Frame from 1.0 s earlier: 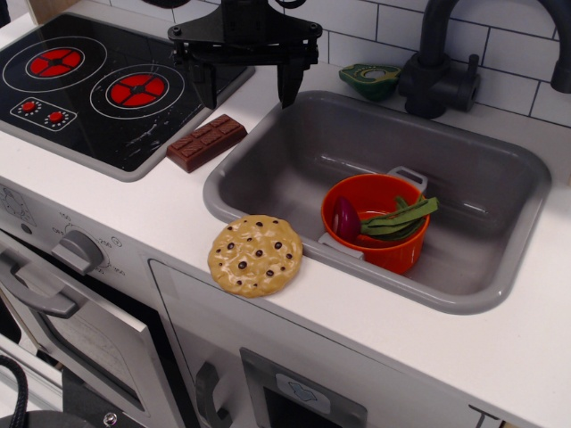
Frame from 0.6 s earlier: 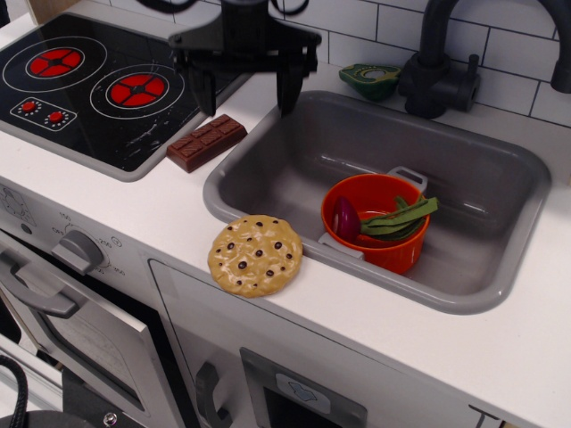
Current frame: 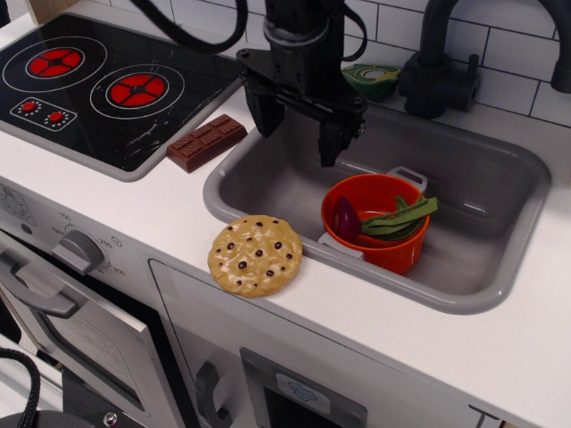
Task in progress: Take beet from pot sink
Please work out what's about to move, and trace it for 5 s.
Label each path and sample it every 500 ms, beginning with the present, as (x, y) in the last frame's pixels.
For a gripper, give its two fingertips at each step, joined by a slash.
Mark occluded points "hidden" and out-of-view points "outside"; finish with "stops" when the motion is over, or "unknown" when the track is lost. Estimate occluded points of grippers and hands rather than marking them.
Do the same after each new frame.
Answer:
purple toy beet with green leaves: (382, 219) (382, 219) (382, 220) (383, 221) (384, 222) (374, 210) (361, 179) (341, 130) (314, 130) (311, 153) (315, 162)
black robot gripper: (266, 136)/(327, 166) (313, 160)/(359, 204) (335, 174)/(377, 218) (346, 192)/(384, 234) (356, 210)/(391, 249) (361, 212)/(381, 233) (358, 188)/(369, 198) (339, 137)/(352, 145) (306, 134)/(322, 142) (300, 153)/(320, 163) (292, 144)/(329, 160)

